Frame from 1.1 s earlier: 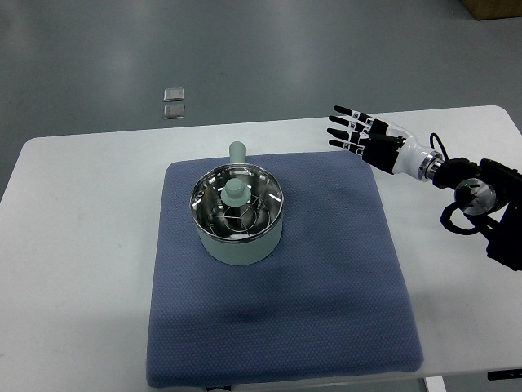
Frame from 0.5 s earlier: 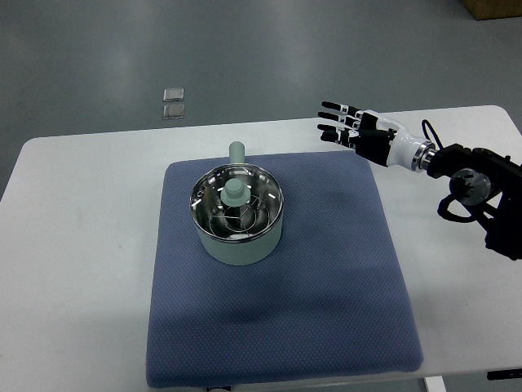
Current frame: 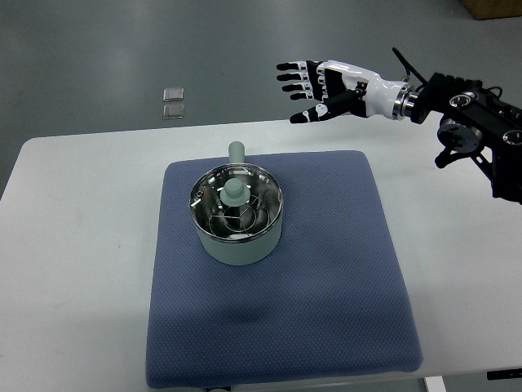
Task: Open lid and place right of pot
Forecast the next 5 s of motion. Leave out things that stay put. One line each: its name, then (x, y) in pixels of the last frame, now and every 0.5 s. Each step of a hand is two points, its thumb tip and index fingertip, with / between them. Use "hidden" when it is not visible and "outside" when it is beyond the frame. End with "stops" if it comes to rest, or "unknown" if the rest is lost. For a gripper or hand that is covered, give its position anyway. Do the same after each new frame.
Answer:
glass lid with green knob: (237, 201) (237, 201) (237, 201) (237, 201) (237, 201) (237, 201) (238, 202) (248, 194) (263, 180) (313, 167) (325, 189)
white and black robot hand: (291, 120)/(291, 97) (274, 168)/(217, 121) (263, 189)/(199, 162) (257, 190)/(200, 173) (250, 190)/(215, 183) (247, 191)/(220, 188) (245, 192)/(222, 191) (255, 184)/(232, 183) (271, 170)/(249, 168) (323, 156)/(300, 153) (337, 178)/(304, 160)

